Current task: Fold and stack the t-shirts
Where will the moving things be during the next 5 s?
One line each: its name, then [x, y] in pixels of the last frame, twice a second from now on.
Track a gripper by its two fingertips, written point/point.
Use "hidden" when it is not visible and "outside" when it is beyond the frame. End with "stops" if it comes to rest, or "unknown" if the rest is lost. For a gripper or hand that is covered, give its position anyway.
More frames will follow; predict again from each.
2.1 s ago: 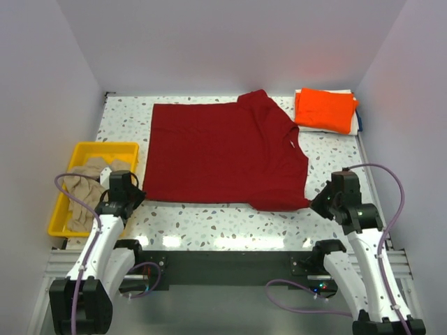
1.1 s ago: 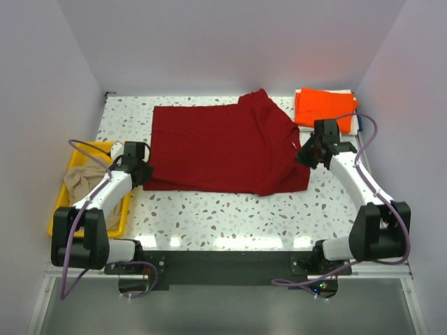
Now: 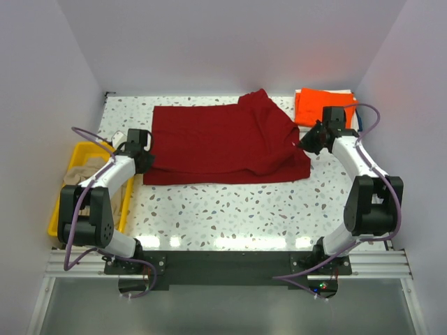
robot's left gripper: [148, 164]/[148, 164] [147, 157]/[147, 157] [149, 157]/[149, 157] [148, 157]/[148, 157] [149, 156]/[155, 149] [157, 161]/[166, 151] [162, 170]/[171, 161] stops
robot's right gripper: [299, 145]/[299, 145] [300, 146]/[300, 146] [299, 143]/[299, 143] [298, 138]/[298, 138] [293, 134]/[296, 137] [278, 146]/[285, 151] [265, 161]/[276, 167] [260, 159]/[271, 166] [256, 150]/[266, 157] [251, 133]/[261, 140] [257, 142]/[268, 149]

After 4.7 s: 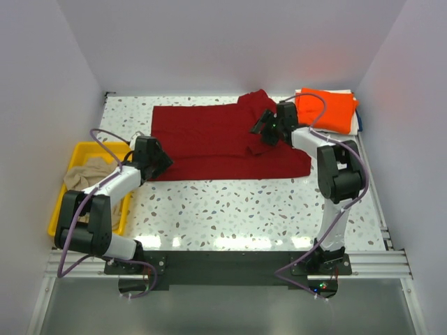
robot's left gripper: [162, 170]/[172, 162] [169, 166]/[178, 159] [180, 169]/[190, 162] [180, 170]/[190, 163] [180, 171]/[190, 164] [181, 172]/[191, 165] [180, 172]/[191, 166] [166, 169]/[176, 162] [143, 181]/[152, 172] [146, 183]/[150, 178] [148, 178]/[148, 178]
robot's right gripper: [250, 132]/[260, 139] [264, 150]/[273, 154] [254, 153]/[261, 159] [250, 148]/[256, 155] [249, 145]/[255, 153] [248, 133]/[255, 139] [246, 128]/[255, 133] [264, 125]/[275, 130] [286, 169]/[296, 175] [291, 170]/[301, 177] [296, 174]/[305, 181]

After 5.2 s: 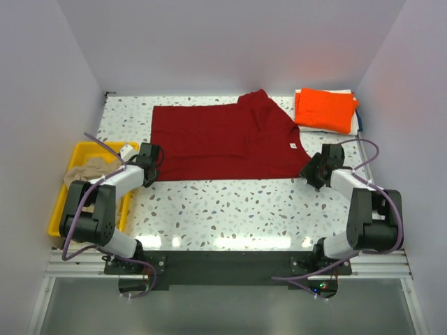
dark red t-shirt: [228, 141] [228, 141] [230, 153] [232, 165] [231, 171] stops
robot's left gripper: [148, 178]/[148, 178] [148, 178]/[148, 178] [144, 178]/[144, 178] [141, 201]/[141, 201] [136, 208]/[145, 197] [141, 160]/[153, 150] [153, 131]/[163, 126] [154, 130]/[161, 126] [156, 131]/[163, 128] [157, 127]/[165, 124] [158, 127]/[164, 123]
robot's right gripper: [300, 174]/[307, 181] [303, 174]/[303, 174] [312, 177]/[312, 177] [317, 200]/[317, 200] [309, 199]/[325, 216] [298, 157]/[314, 171] [282, 113]/[297, 120] [276, 102]/[290, 107] [271, 109]/[284, 113] stops

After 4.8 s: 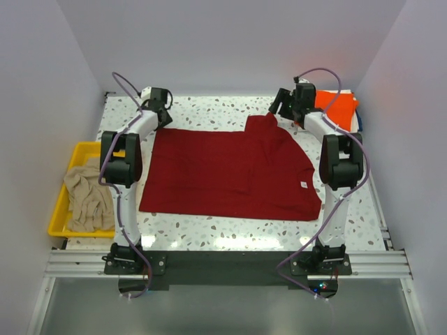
dark red t-shirt: [231, 172] [231, 172] [231, 172] [231, 172] [231, 172] [231, 172] [233, 167] [233, 170] [233, 177] [233, 182] [233, 183]
robot's left gripper: [158, 126]/[165, 122] [157, 127]/[164, 124] [158, 129]/[162, 126] [160, 128]/[160, 128] [160, 130]/[160, 130] [160, 130]/[160, 130] [159, 128]/[159, 128] [156, 130]/[156, 130] [153, 139]/[153, 139] [150, 153]/[150, 153] [150, 167]/[151, 166]
robot's right gripper: [270, 109]/[283, 113] [269, 112]/[281, 115] [269, 111]/[281, 115] [268, 115]/[280, 119] [268, 115]/[278, 118] [271, 116]/[271, 116] [276, 99]/[276, 99] [281, 114]/[281, 114] [292, 129]/[292, 129] [293, 149]/[293, 149] [291, 165]/[294, 166]

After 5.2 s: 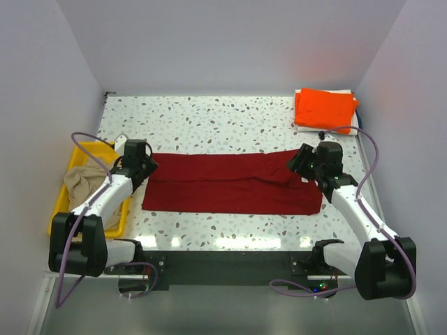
robot's left gripper: [148, 169]/[153, 164] [158, 148]/[160, 145] [160, 153]/[162, 152] [156, 152]/[158, 150] [159, 148]/[166, 143] [166, 143]/[174, 138] [165, 152]/[173, 148] [165, 156]/[174, 152] [165, 158]/[174, 154] stops
robot's right gripper: [287, 163]/[298, 168] [283, 149]/[294, 154] [291, 152]/[300, 160] [294, 148]/[302, 156] [293, 137]/[304, 145] [280, 153]/[293, 158] [274, 170]/[288, 173] [273, 182]/[287, 185] [272, 177]/[288, 180] [266, 165]/[278, 168] [266, 163]/[272, 164]

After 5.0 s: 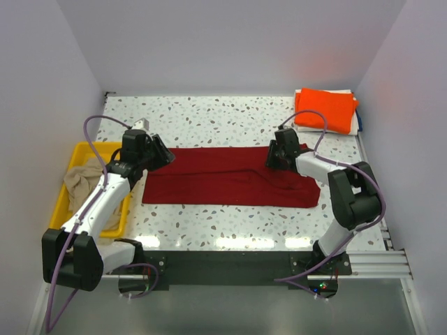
robot's left gripper: [165, 160]/[174, 156] [165, 161]/[174, 157] [165, 161]/[174, 157] [165, 164]/[173, 160] [164, 168]/[173, 164] [164, 173]/[173, 169] [165, 174]/[173, 170] [165, 174]/[173, 170] [167, 179]/[175, 175] [176, 184]/[183, 180] [178, 183]/[185, 180]
robot's right gripper: [266, 163]/[272, 164] [268, 164]/[270, 164] [270, 164]/[270, 164] [268, 171]/[268, 171] [259, 179]/[259, 179] [253, 183]/[257, 183] [273, 163]/[279, 164] [266, 188]/[270, 189] [266, 189]/[272, 190] [288, 185]/[295, 187] [289, 183]/[297, 186]

